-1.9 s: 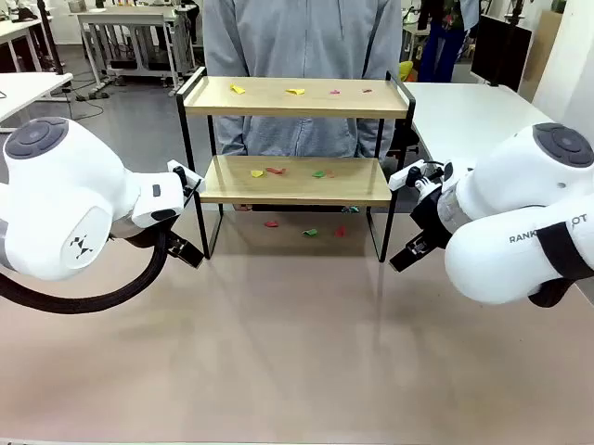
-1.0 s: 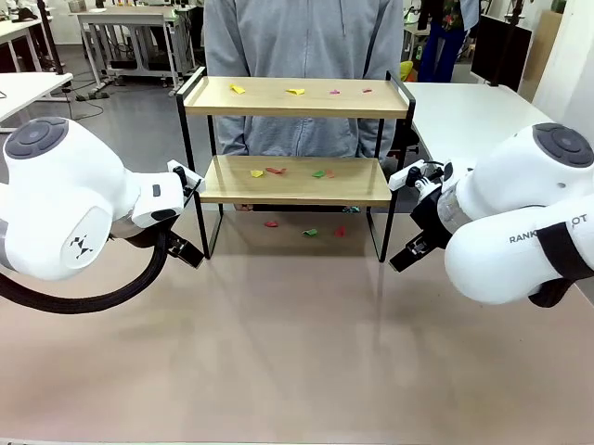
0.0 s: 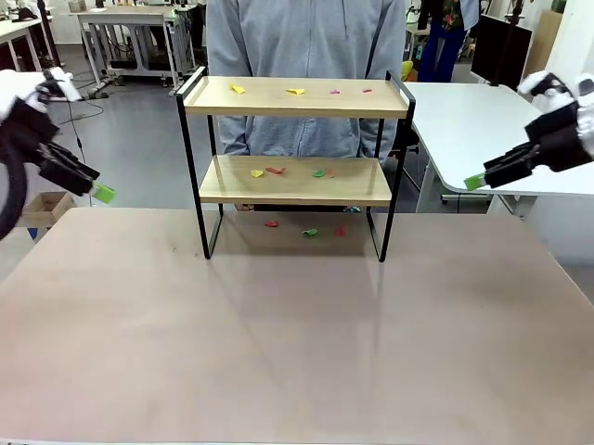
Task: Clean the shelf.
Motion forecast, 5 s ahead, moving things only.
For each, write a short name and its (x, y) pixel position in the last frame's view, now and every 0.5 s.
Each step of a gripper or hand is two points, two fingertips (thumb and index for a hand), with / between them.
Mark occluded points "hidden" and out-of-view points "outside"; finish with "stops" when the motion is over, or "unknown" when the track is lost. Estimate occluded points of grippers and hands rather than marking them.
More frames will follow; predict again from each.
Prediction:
turquoise microfiber duster: (353, 204) (353, 204) (353, 204) (353, 204) (353, 204) (353, 204) (353, 204) (357, 196) (369, 175) (380, 155) (401, 141)
human hand on the right: outside outside outside outside outside outside outside outside outside (391, 154)/(394, 172) (412, 140)/(412, 163)
robot's left gripper: (106, 197)/(96, 176) (131, 193)/(135, 170) (113, 193)/(116, 170) (108, 190)/(115, 170) (102, 193)/(115, 166) (106, 188)/(119, 162) (103, 180)/(119, 156) (96, 172)/(114, 149) stops
robot's right gripper: (485, 170)/(468, 184) (477, 169)/(473, 187) (478, 172)/(473, 192) (469, 181)/(468, 198) (464, 176)/(466, 191) (471, 170)/(474, 184) (480, 168)/(487, 182) (487, 160)/(496, 175) stops

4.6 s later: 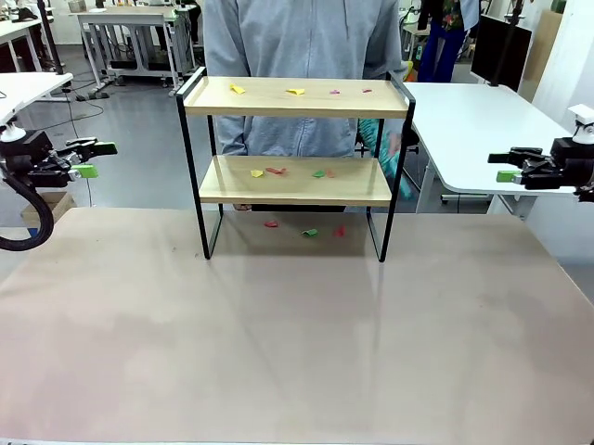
turquoise microfiber duster: (382, 151) (405, 139) (428, 127) stops
human hand on the right: (391, 154)/(394, 172) (417, 136)/(417, 161) (443, 119)/(439, 151) (441, 118)/(437, 150) (439, 117)/(436, 149) (437, 116)/(434, 148) (440, 113)/(437, 146) (441, 114)/(438, 147) (444, 116)/(440, 147) stops
robot's right gripper: (489, 160)/(497, 175) (489, 160)/(497, 175) (489, 160)/(497, 175) (489, 160)/(497, 175) (506, 137)/(511, 150) (529, 96)/(520, 101) (499, 102)/(472, 106) (495, 103)/(467, 107) (491, 114)/(460, 125) (487, 135)/(453, 146) (486, 147)/(452, 157)

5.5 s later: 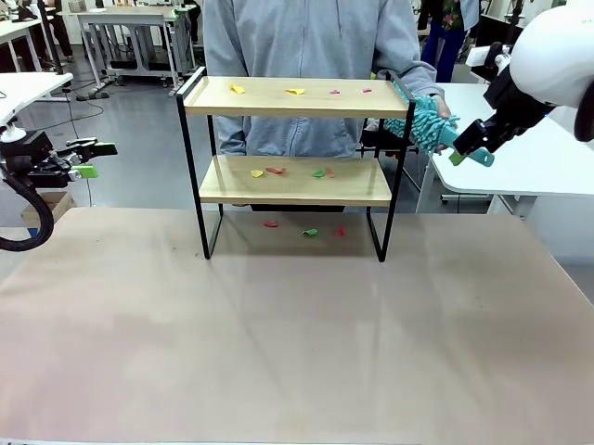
turquoise microfiber duster: (430, 126) (431, 126) (432, 127) (431, 128) (430, 130) (431, 130) (441, 128) (478, 169) (515, 210) (516, 269) (505, 293)
human hand on the right: (446, 117)/(441, 149) (446, 117)/(441, 149) (443, 116)/(440, 149) (465, 108)/(454, 156) outside outside outside outside outside outside outside
robot's right gripper: (477, 157)/(458, 162) (470, 159)/(466, 160) (474, 154)/(469, 155) (475, 153)/(470, 154) (474, 155)/(469, 156) (474, 155)/(469, 156) (490, 152)/(484, 153) (576, 164)/(571, 166) outside outside outside

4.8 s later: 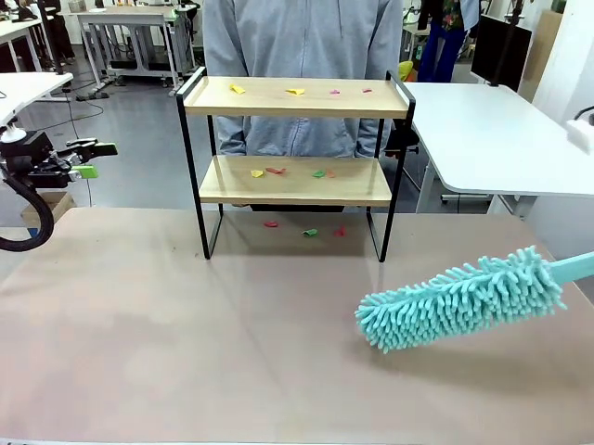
turquoise microfiber duster: (510, 291) (497, 295) (497, 295) (497, 295) (497, 295) (497, 295) (471, 283) (405, 260) (345, 244) (319, 236) (316, 235)
human hand on the left: (247, 198)/(240, 205) (247, 198)/(240, 205) (278, 195)/(277, 209) (308, 193)/(314, 213) (314, 194)/(320, 216) (314, 197)/(319, 219) (312, 196)/(319, 218) (310, 196)/(317, 217) outside outside outside
robot's right gripper: outside outside outside outside outside outside outside (524, 245)/(525, 250) (423, 248)/(419, 251) (381, 255)/(375, 257) (382, 251)/(376, 253)

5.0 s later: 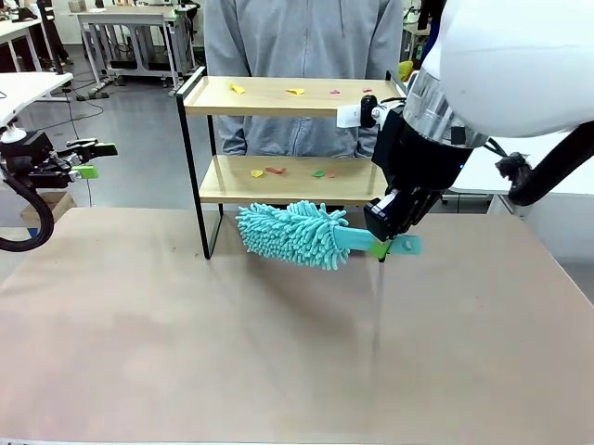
turquoise microfiber duster: (316, 235) (265, 240) (247, 243) (244, 239) (243, 237) (240, 235) (234, 232) (234, 233) (234, 235) (237, 237) (265, 238)
robot's right gripper: (382, 251)/(376, 253) (309, 266)/(301, 267) (265, 273)/(257, 273) (249, 267)/(241, 267) (241, 267)/(234, 266) (234, 268)/(227, 267) (218, 265)/(212, 265) (216, 270)/(209, 269) (217, 276)/(210, 275) (218, 276)/(211, 275) (257, 283)/(251, 282)

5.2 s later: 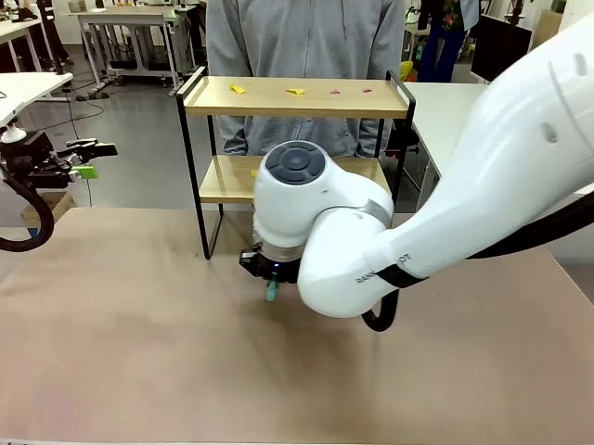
turquoise microfiber duster: (280, 239) (316, 239) (348, 240) (347, 239) (332, 238) (316, 242) (301, 248) (313, 249) (374, 252) (452, 278) (505, 322)
robot's right gripper: (274, 284)/(268, 282) (323, 282)/(317, 280) (369, 285)/(363, 284) (364, 281)/(358, 279) (358, 278)/(351, 276) (333, 278)/(327, 276) (323, 289)/(316, 288) (373, 285)/(368, 286) (458, 271)/(454, 272) outside outside

